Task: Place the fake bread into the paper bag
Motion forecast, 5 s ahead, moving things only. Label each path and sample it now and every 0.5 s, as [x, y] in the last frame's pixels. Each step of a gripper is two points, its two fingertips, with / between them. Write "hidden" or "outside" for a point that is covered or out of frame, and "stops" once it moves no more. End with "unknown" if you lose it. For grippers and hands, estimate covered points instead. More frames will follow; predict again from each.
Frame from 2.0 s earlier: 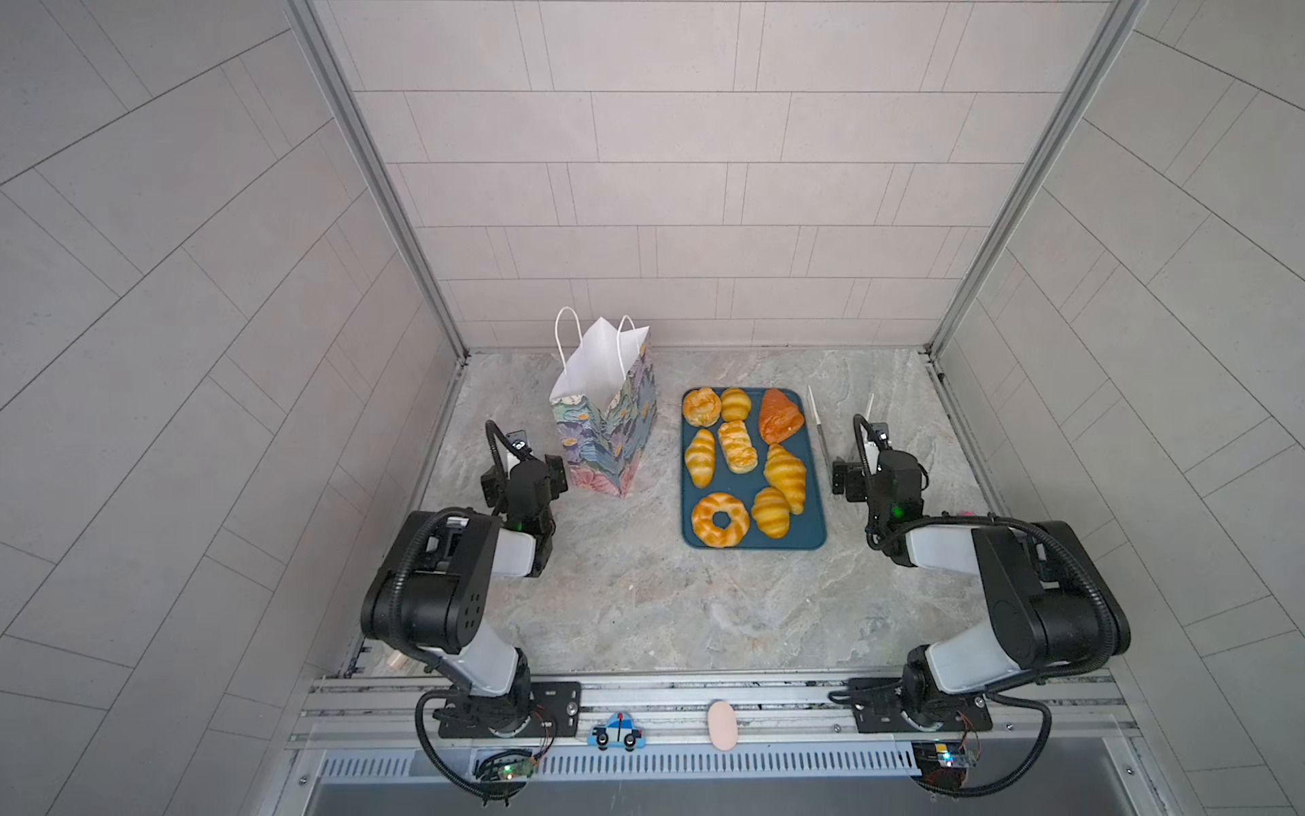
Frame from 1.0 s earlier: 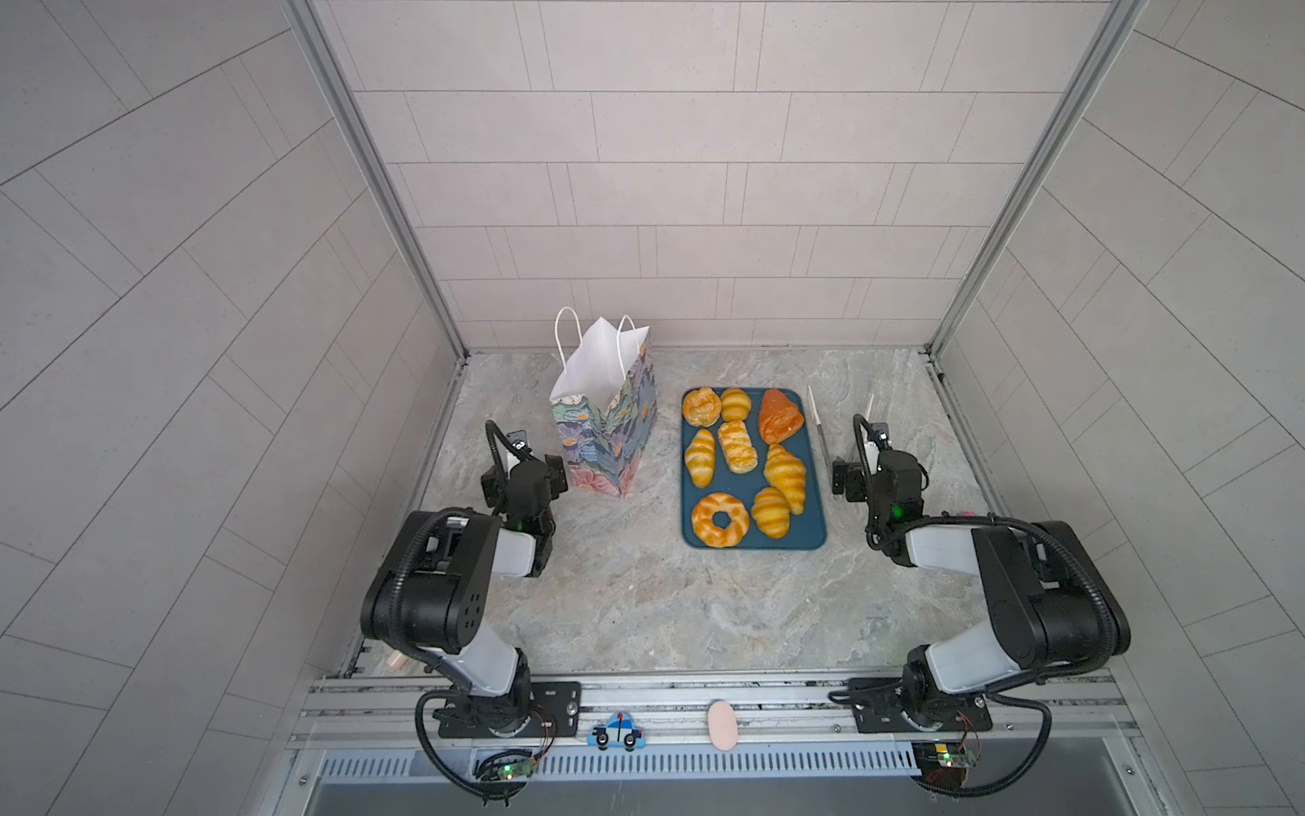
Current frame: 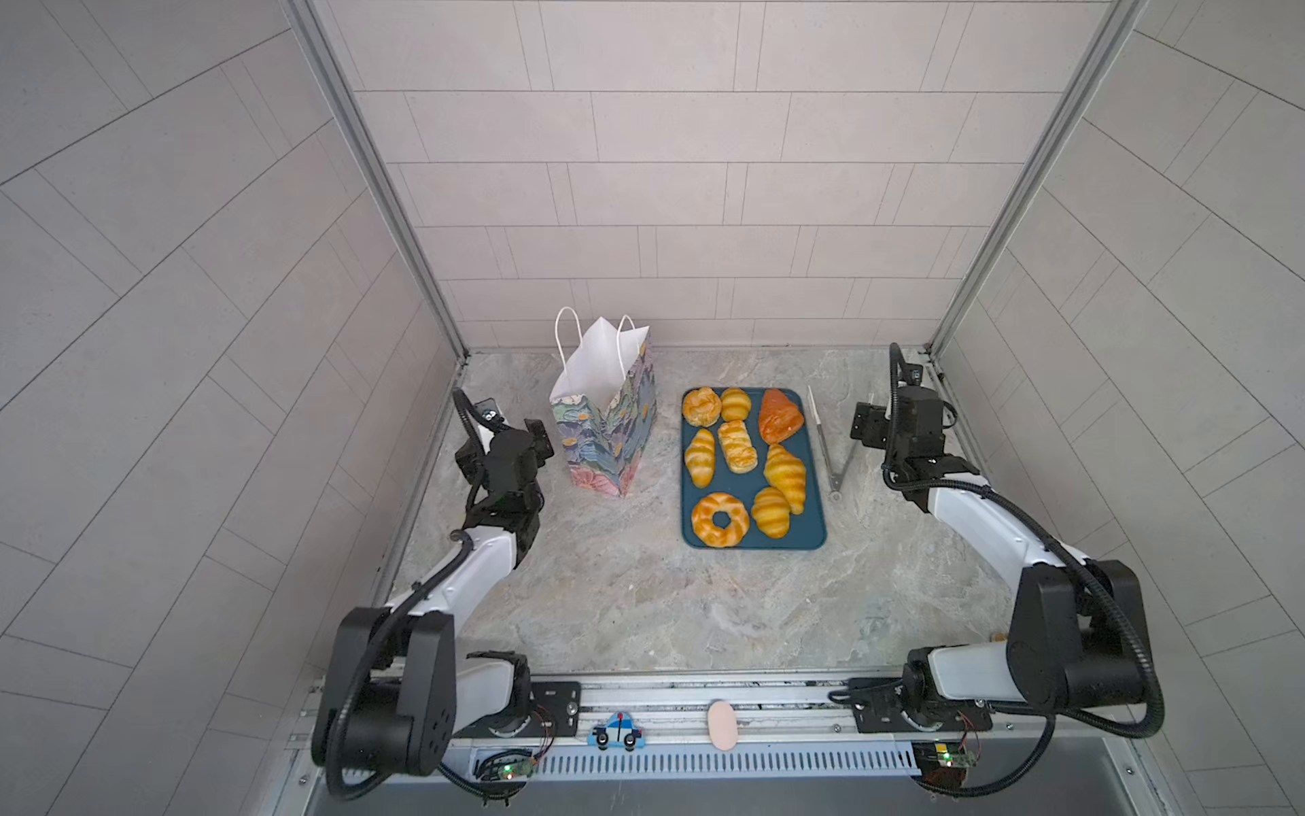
left gripper: [497, 439]/[524, 432] [496, 402]/[524, 400] [517, 368]/[541, 374] [544, 364]/[562, 375] [559, 365]/[571, 375] [567, 367]/[572, 374] [575, 365]/[579, 371] [586, 363]/[592, 370] [586, 361]/[595, 370] [580, 356]/[595, 370] [593, 357]/[617, 366]
right gripper: [873, 422]/[899, 424] [872, 407]/[898, 408] [868, 413]/[894, 413] [871, 415]/[898, 415] [875, 416]/[902, 416] [879, 419]/[905, 420] [884, 426]/[910, 429] [888, 433]/[913, 437] [877, 441]/[900, 448] [858, 445]/[880, 453] [845, 441]/[867, 449]

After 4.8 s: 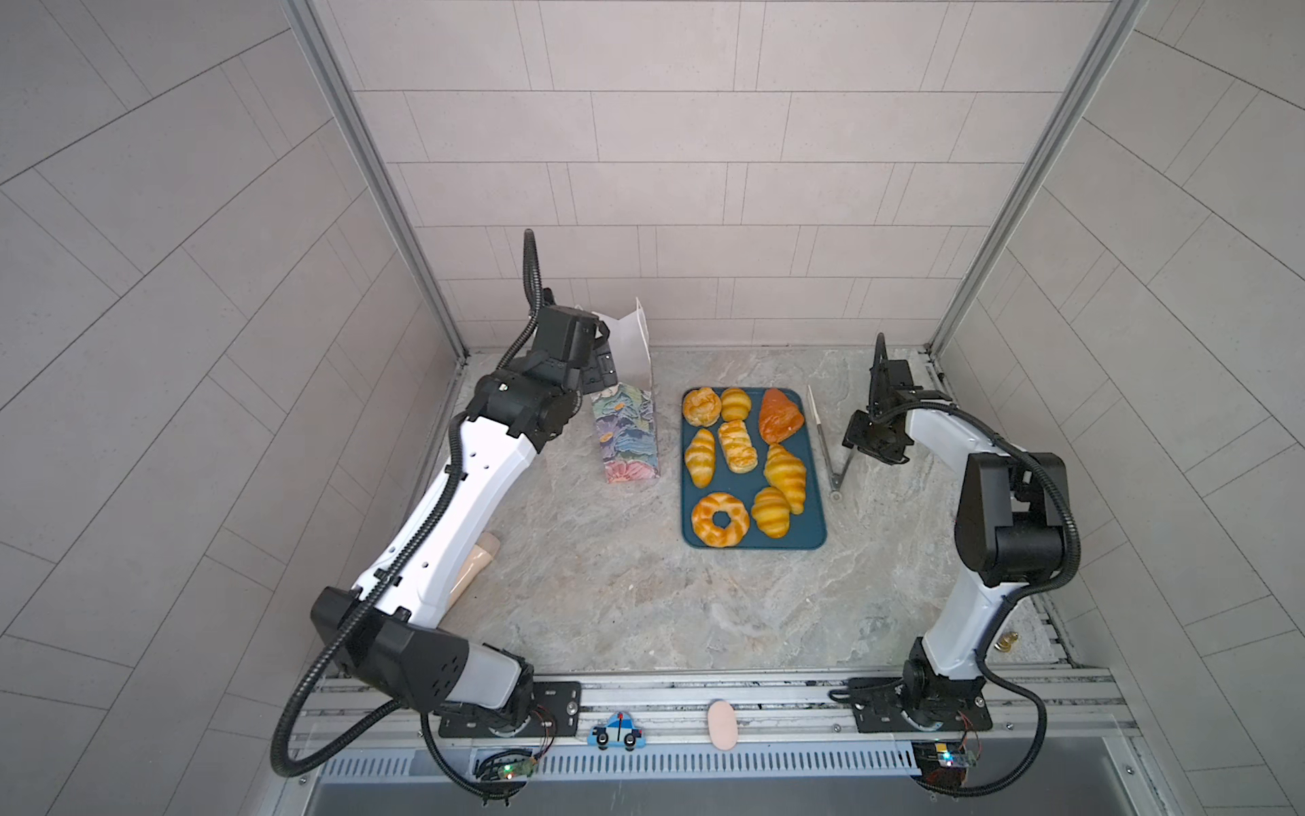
metal tongs with white tips: [838, 435] [838, 435] [841, 436] [841, 402] [828, 369] [807, 346] [798, 335] [796, 334] stops
left gripper: [583, 357]/[606, 367] [608, 357]/[634, 365] [627, 352]/[653, 362] [670, 343]/[692, 356] [716, 337]/[730, 353] [758, 334]/[765, 353] [780, 331]/[783, 350] [788, 328]/[789, 344] [797, 325]/[797, 337] [807, 321]/[807, 330] [808, 319]/[808, 327]
right gripper: [846, 441]/[869, 449] [844, 443]/[865, 449] [849, 446]/[860, 449] [850, 418]/[858, 420] [836, 389]/[842, 392] [811, 368]/[814, 373] [801, 358]/[803, 365] stops

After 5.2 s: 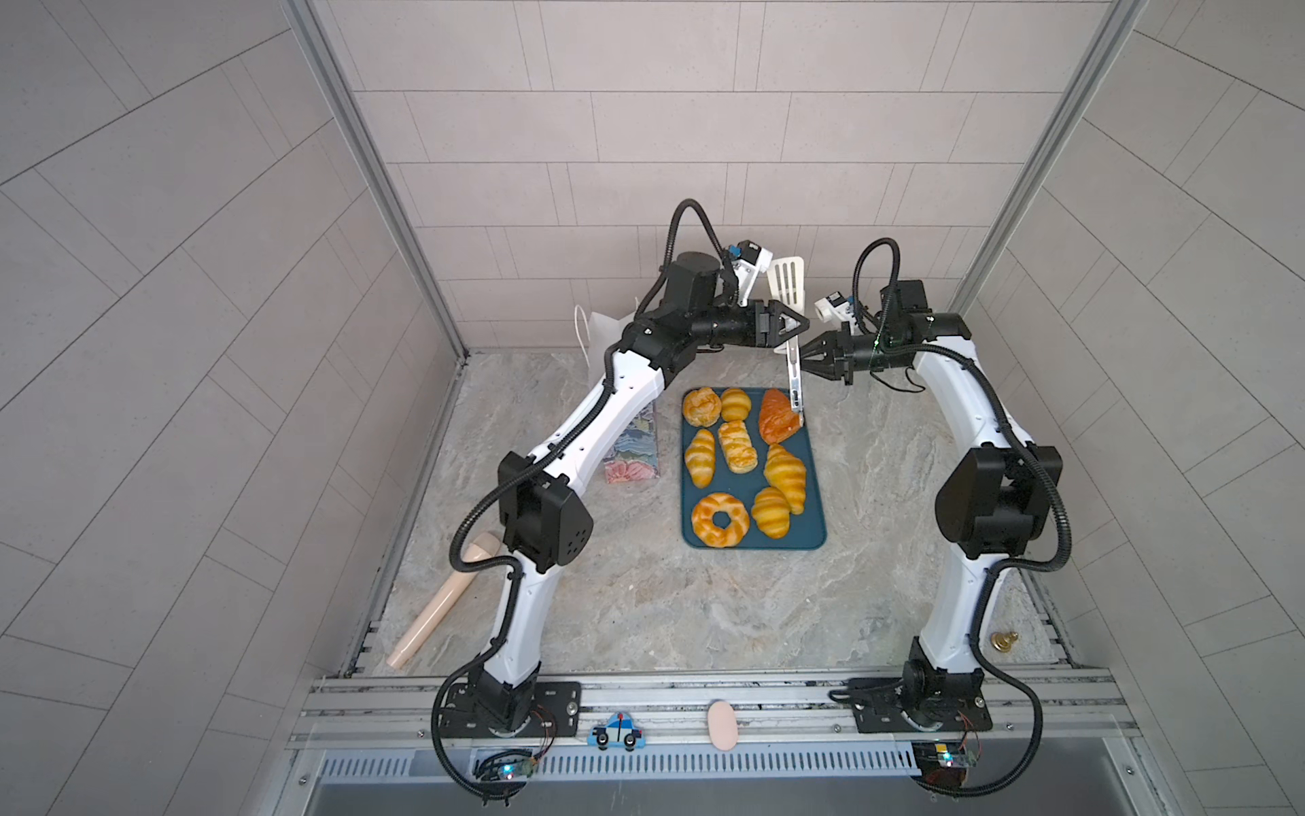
metal tongs with white tips: [791, 326] [791, 323] [796, 319] [796, 315] [790, 309] [789, 308] [793, 303] [797, 297] [799, 292] stops
left gripper: [808, 318]/[808, 326] [804, 316]/[804, 323] [806, 310]/[806, 317] [804, 306]/[804, 313] [798, 301]/[798, 307] [797, 300]/[797, 306] [801, 293]/[801, 299] [805, 286]/[805, 292] [807, 279]/[807, 286] stops
right gripper: [797, 351]/[799, 363] [793, 344]/[796, 364] [787, 334]/[790, 358] [799, 324]/[803, 355] [805, 335]/[815, 360] [798, 324]/[810, 352] [792, 317]/[804, 346] [786, 311]/[798, 340] [784, 306]/[796, 334] stops

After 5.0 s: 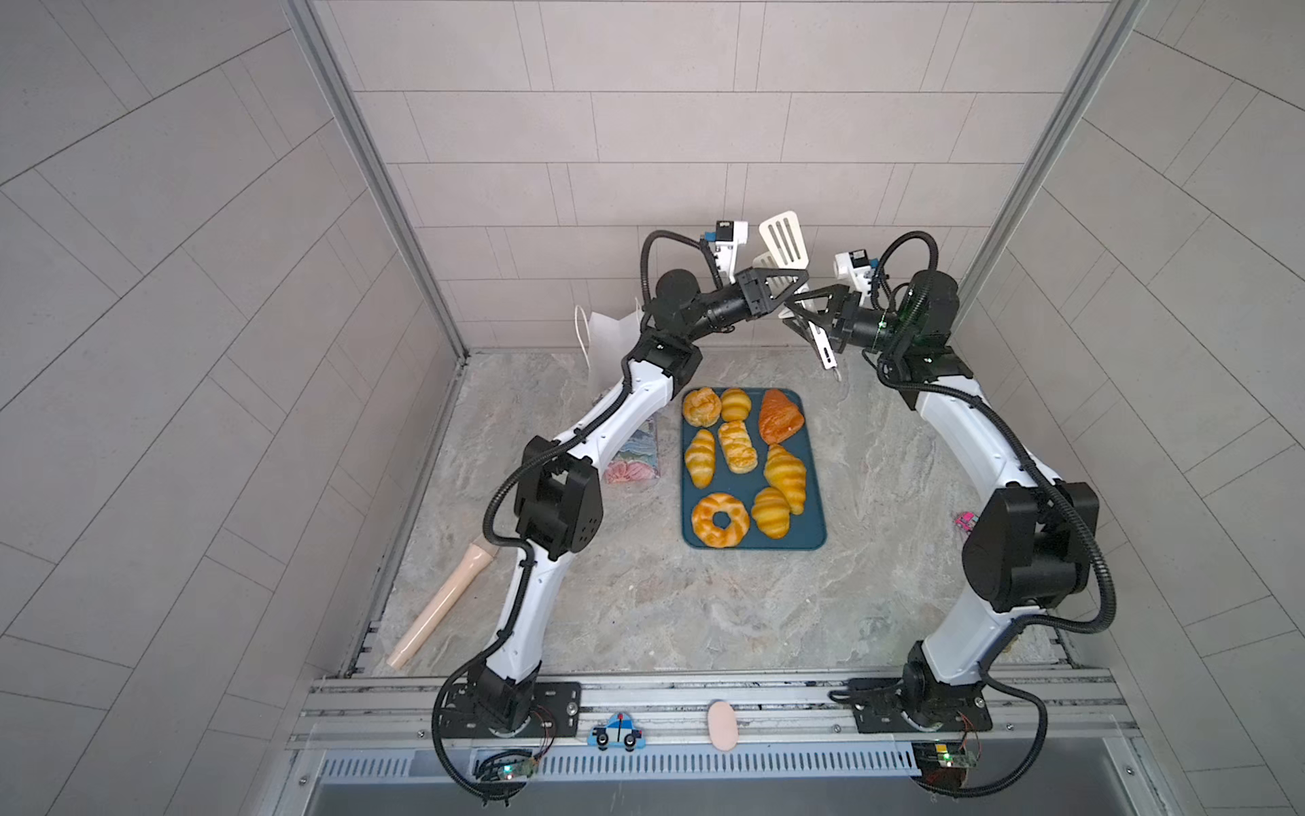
metal tongs with white tips: [799, 286] [799, 290] [808, 304] [826, 322] [827, 345] [828, 387] [827, 436] [836, 485] [819, 514] [797, 522] [785, 527]
left gripper: [808, 271]/[808, 282] [808, 273]/[808, 286] [816, 292]/[816, 302] [799, 295]/[797, 306] [785, 305]/[783, 315] [758, 320]/[756, 331] [711, 332]/[711, 345] [658, 362]/[661, 375] [604, 413]/[608, 425] [584, 446]/[588, 458] [573, 465]/[577, 477]
right gripper: [785, 302]/[797, 326] [787, 306]/[797, 324] [793, 318]/[801, 333] [810, 332]/[818, 346] [813, 355]/[820, 367] [819, 394]/[823, 405] [830, 432]/[824, 446] [843, 481]/[830, 493] [830, 512]/[815, 524] [809, 523]/[792, 534] [797, 529]/[779, 539]

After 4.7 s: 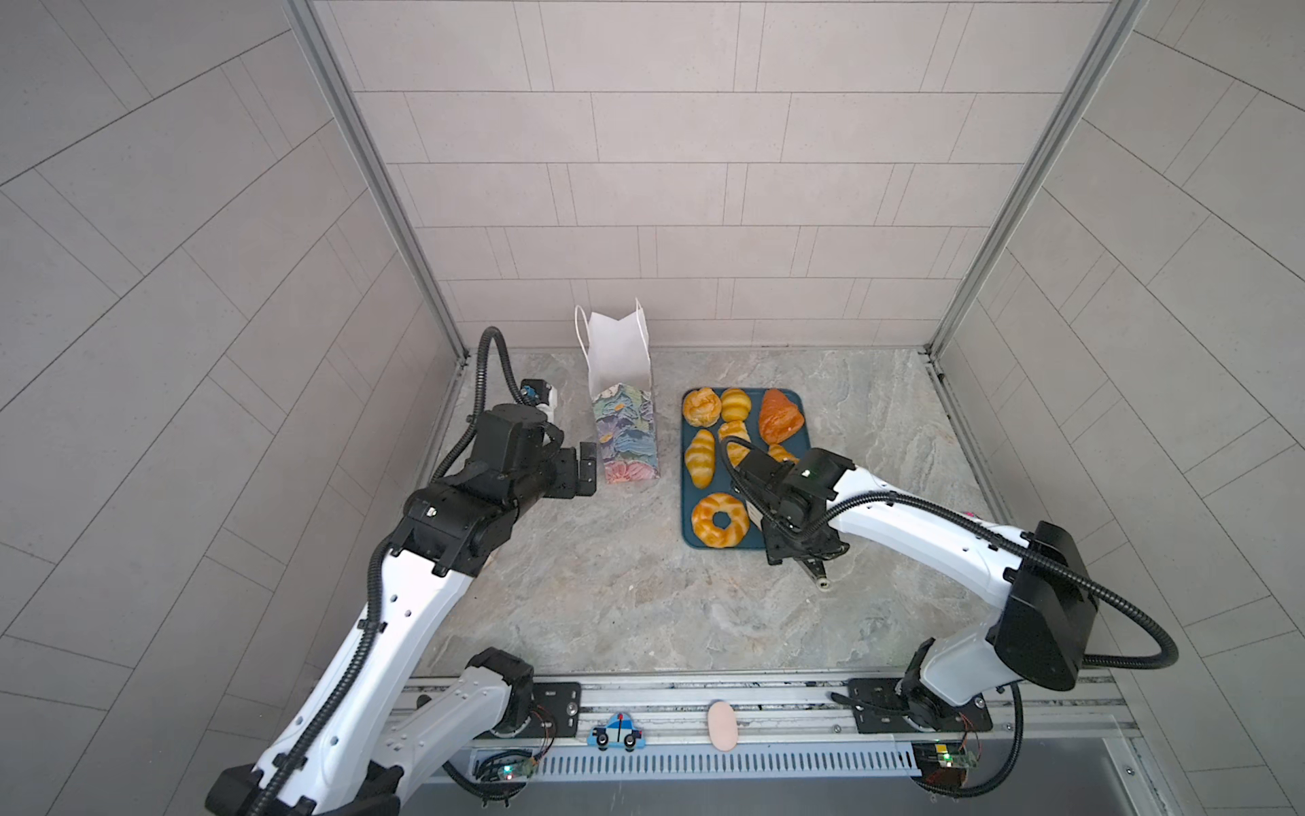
metal tongs with white tips: [787, 526] [783, 528] [784, 526] [785, 523] [781, 510] [777, 498] [768, 478] [744, 442] [696, 407] [662, 386] [658, 383]
small striped oval bread: hidden hidden hidden hidden hidden hidden [746, 446] [712, 400] [657, 367] [627, 349] [627, 345]
right gripper: [799, 528]/[781, 539] [796, 530]/[777, 539] [795, 528]/[779, 536] [795, 525]/[781, 533] [792, 513]/[778, 522] [789, 501]/[776, 511] [780, 482]/[767, 493] [756, 447]/[741, 458] [705, 414]/[692, 426] [672, 395]/[660, 408] [668, 391]/[654, 404]

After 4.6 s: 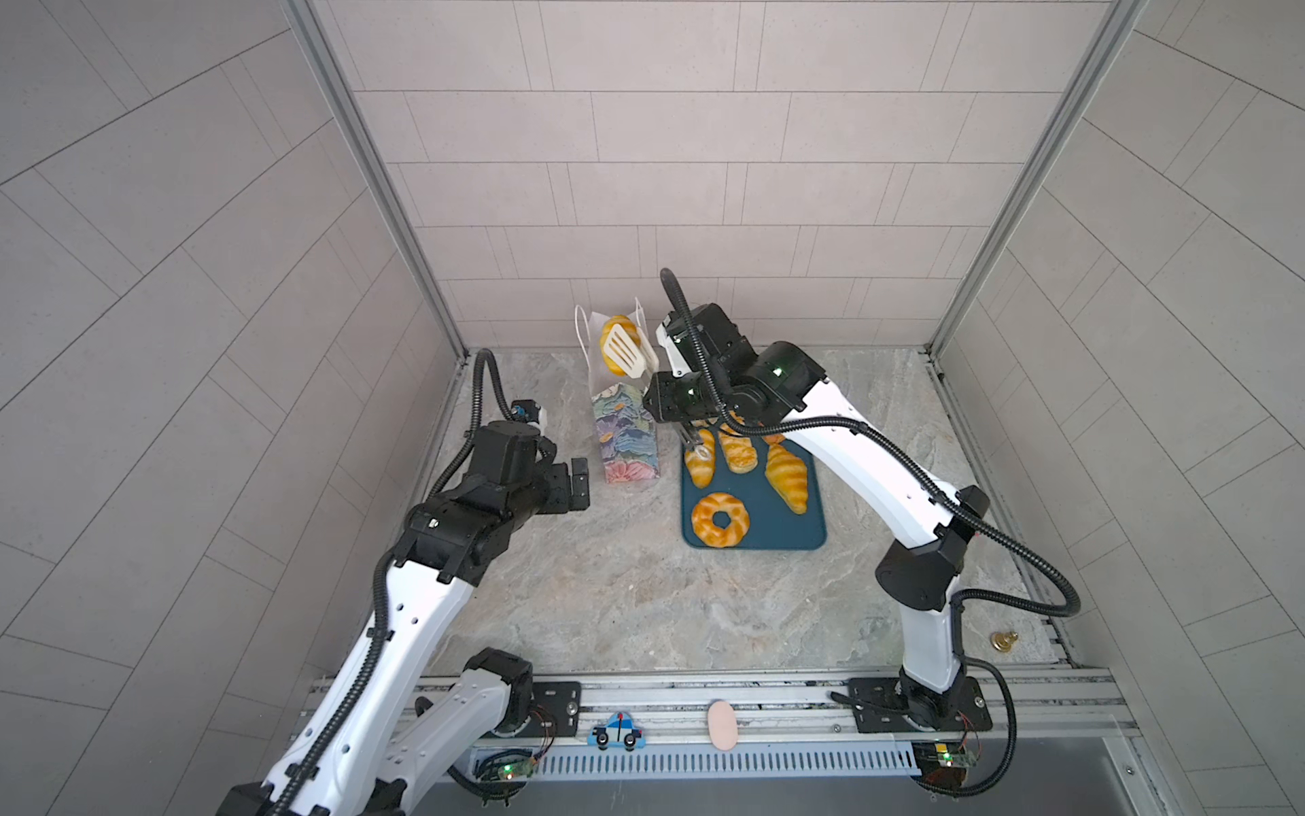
metal tongs with white tips: [655, 381] [659, 383] [663, 385] [665, 384] [665, 382] [661, 380] [669, 395] [699, 436] [730, 476] [748, 501] [742, 499]
left gripper: [567, 475]/[571, 488] [567, 476]/[571, 488] [567, 477]/[571, 489] [567, 477]/[571, 490] [567, 477]/[571, 490] [568, 478]/[572, 491] [574, 483]/[578, 495] [587, 491]/[590, 503] [600, 499]/[602, 511] [624, 517]/[626, 530] [639, 529]/[641, 541]
right gripper: [665, 392]/[652, 404] [669, 391]/[655, 404] [673, 390]/[658, 404] [675, 390]/[659, 404] [675, 390]/[657, 404] [672, 390]/[653, 404] [682, 405]/[663, 419] [714, 444]/[695, 457] [745, 483]/[727, 495] [765, 507]/[746, 520] [758, 506]/[740, 519]

